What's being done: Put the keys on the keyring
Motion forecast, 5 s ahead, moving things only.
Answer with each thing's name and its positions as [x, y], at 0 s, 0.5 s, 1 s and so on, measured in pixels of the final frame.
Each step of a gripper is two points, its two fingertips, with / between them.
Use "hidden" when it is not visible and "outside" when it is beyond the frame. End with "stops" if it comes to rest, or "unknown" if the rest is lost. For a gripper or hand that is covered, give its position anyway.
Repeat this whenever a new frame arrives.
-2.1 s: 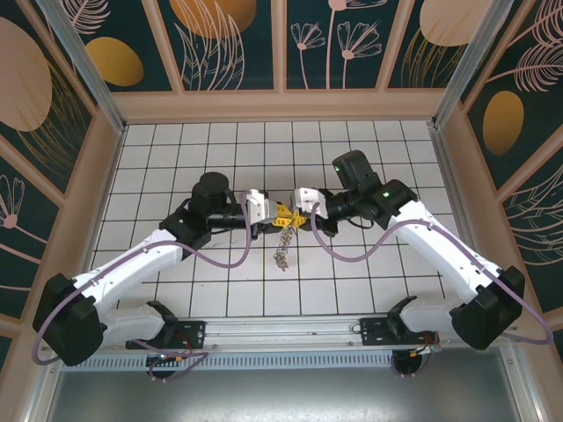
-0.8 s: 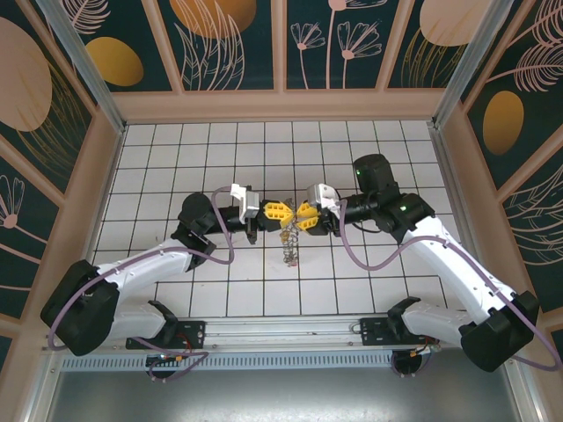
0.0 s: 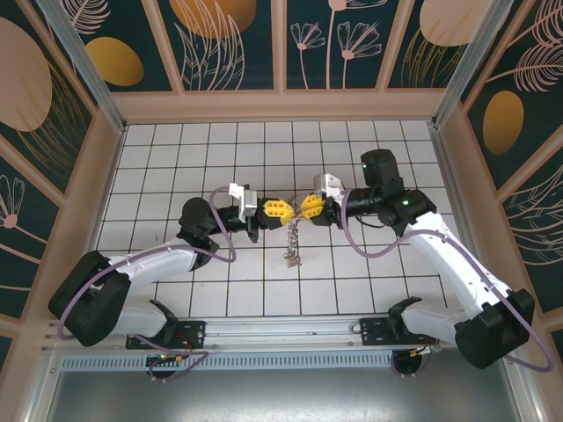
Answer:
red-tagged key: [294, 263] [291, 260] [281, 259] [304, 261] [301, 260] [290, 260] [287, 262] [286, 258] [286, 257] [288, 261] [293, 263]
red-headed key: [300, 217] [298, 222] [296, 228] [298, 220] [299, 214] [297, 216] [295, 226] [297, 231] [298, 228] [298, 225] [298, 223]

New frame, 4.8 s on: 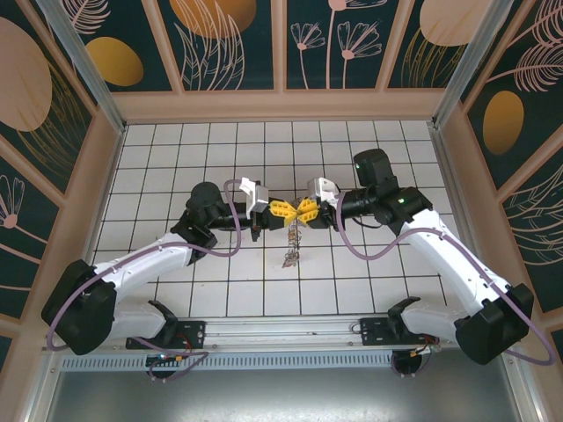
yellow-tagged key: [291, 225] [292, 227] [296, 225] [292, 234] [288, 244] [289, 244] [291, 227] [294, 229] [292, 234] [295, 239] [298, 231]
red-tagged key: [289, 264] [297, 262] [291, 259] [293, 266] [296, 273] [295, 273] [302, 260] [284, 252] [280, 255] [279, 263] [281, 265]
red-headed key: [298, 223] [298, 224] [299, 229] [303, 231] [307, 232] [303, 226] [299, 257] [300, 229] [301, 223] [300, 230] [300, 231]
robot's left gripper: [296, 213]/[296, 214] [296, 212]/[296, 213] [297, 214]/[297, 217] [296, 217]/[296, 218] [297, 217]/[297, 218] [297, 216]/[297, 217] [298, 213]/[298, 214] [296, 215]/[296, 218] [292, 216]/[293, 225] [293, 205]/[294, 218] [291, 211]/[291, 224]
robot's right gripper: [298, 219]/[298, 213] [297, 219]/[297, 212] [299, 219]/[299, 218] [300, 223]/[300, 219] [304, 222]/[304, 215] [302, 221]/[301, 214] [299, 219]/[299, 218] [304, 219]/[304, 219] [304, 220]/[304, 219] [300, 224]/[300, 224] [300, 224]/[300, 224]

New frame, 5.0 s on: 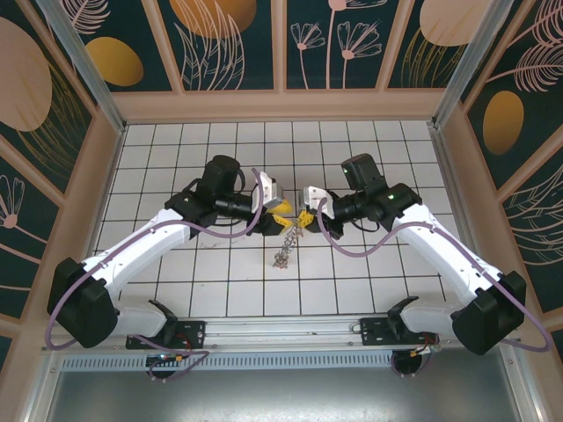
large metal keyring: [289, 241] [287, 241] [288, 239] [299, 234] [298, 236] [296, 233] [297, 231] [295, 230] [296, 232] [290, 231] [291, 231]
yellow-tagged key: [298, 231] [295, 231] [299, 235] [298, 237] [304, 242] [291, 231] [286, 230] [285, 229] [290, 232] [291, 226] [289, 225]
red-tagged key: [281, 265] [280, 265] [278, 262] [296, 264] [299, 267] [301, 263] [306, 261] [299, 262] [289, 261] [272, 253] [276, 256]
red-headed key: [300, 231] [296, 232] [297, 235] [302, 226] [302, 221] [300, 220] [302, 216] [302, 213] [302, 216] stops
robot's left gripper: [291, 211]/[291, 224] [295, 214]/[295, 220] [296, 217]/[296, 217] [299, 215]/[299, 216] [299, 215]/[299, 216] [298, 213]/[298, 214] stops
robot's right gripper: [300, 224]/[300, 224] [297, 223]/[297, 223] [297, 223]/[297, 219] [303, 219]/[303, 217] [300, 220]/[299, 215] [302, 220]/[302, 214] [303, 219]/[303, 213] [306, 214]/[306, 208] [305, 213]/[305, 208] [298, 216]/[298, 216] [304, 218]/[304, 211]

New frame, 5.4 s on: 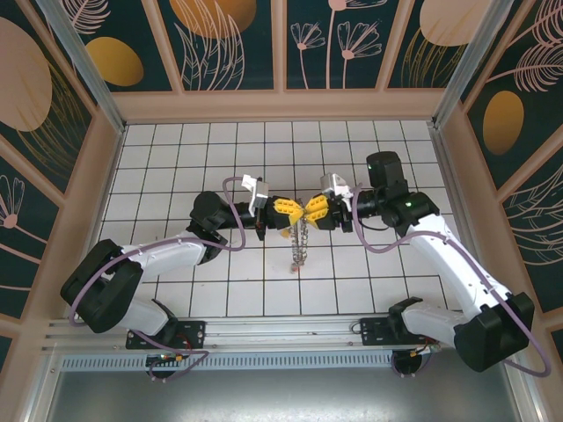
yellow-tagged key: [286, 232] [309, 232] [291, 227] [286, 234] [287, 241] [294, 230] [306, 224] [308, 224] [296, 221] [304, 225] [302, 233]
red-tagged key: [295, 267] [304, 262] [290, 260] [291, 264] [286, 266] [292, 263] [303, 260] [307, 260] [302, 260] [299, 265] [295, 263]
red-headed key: [304, 219] [306, 223] [304, 224] [304, 226] [304, 232] [306, 231] [308, 226] [307, 223] [304, 225] [302, 231] [301, 232]

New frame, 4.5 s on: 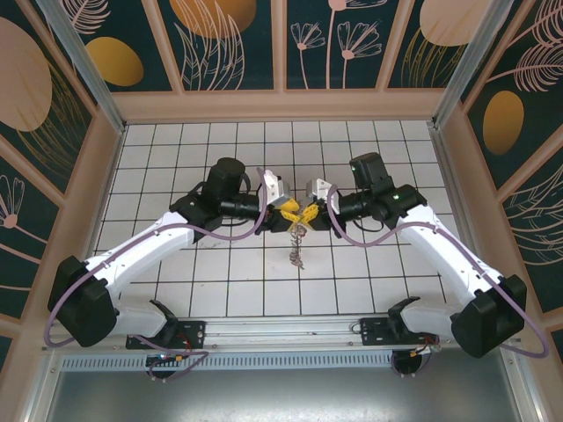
large metal keyring: [297, 237] [295, 237] [296, 233] [297, 230] [294, 231] [283, 231] [288, 232] [290, 237] [289, 238] [289, 236] [298, 231]
yellow-tagged key: [304, 225] [302, 233] [300, 233] [298, 232] [296, 222] [293, 220] [299, 224] [299, 227] [300, 228] [299, 228] [313, 229]
red-tagged key: [299, 265] [295, 263] [295, 260] [297, 259] [298, 261] [283, 259] [289, 259] [289, 265] [288, 261] [285, 259] [294, 255]
robot's left gripper: [298, 209]/[299, 220] [299, 211]/[299, 222] [299, 215]/[299, 216] [298, 212]/[298, 213] [297, 208]/[297, 209] [297, 207]/[297, 207] [295, 203]/[296, 213] [296, 214]/[296, 226] [297, 214]/[297, 224] [298, 216]/[298, 217] [302, 208]/[302, 209]

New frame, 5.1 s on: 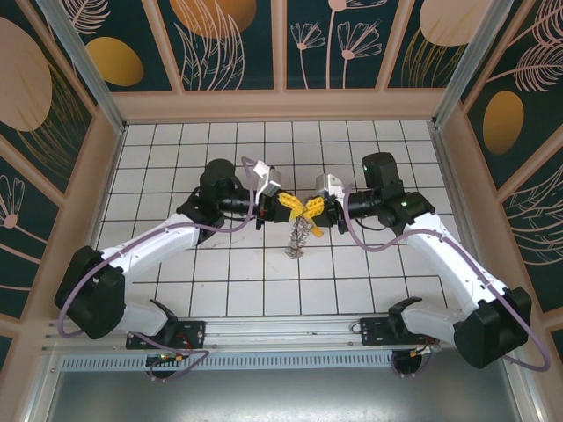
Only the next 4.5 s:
large metal keyring: [299, 230] [288, 229] [294, 226] [299, 225] [298, 226] [301, 226] [302, 228] [302, 231] [301, 234] [299, 238]
yellow-tagged key: [315, 229] [285, 232] [292, 225] [299, 221] [298, 221] [303, 226] stops
red-headed key: [304, 226] [299, 252] [305, 234] [308, 219] [307, 220] [311, 223] [312, 226] [311, 228] [310, 230] [310, 233]

